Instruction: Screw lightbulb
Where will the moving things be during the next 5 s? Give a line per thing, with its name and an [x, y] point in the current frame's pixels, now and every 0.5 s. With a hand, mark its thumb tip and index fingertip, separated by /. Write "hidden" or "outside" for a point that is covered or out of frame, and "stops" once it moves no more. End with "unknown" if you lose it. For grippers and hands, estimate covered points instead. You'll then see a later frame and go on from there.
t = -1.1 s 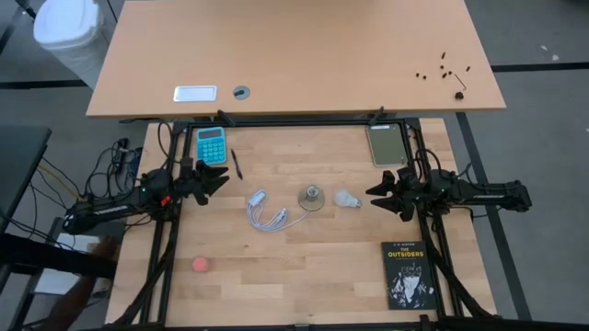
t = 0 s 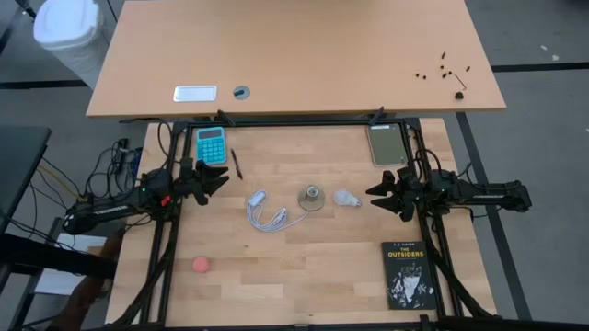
human hand: [110, 234]/[119, 226] [109, 234]/[119, 225] [90, 235]/[100, 227] outside outside outside outside outside outside outside outside

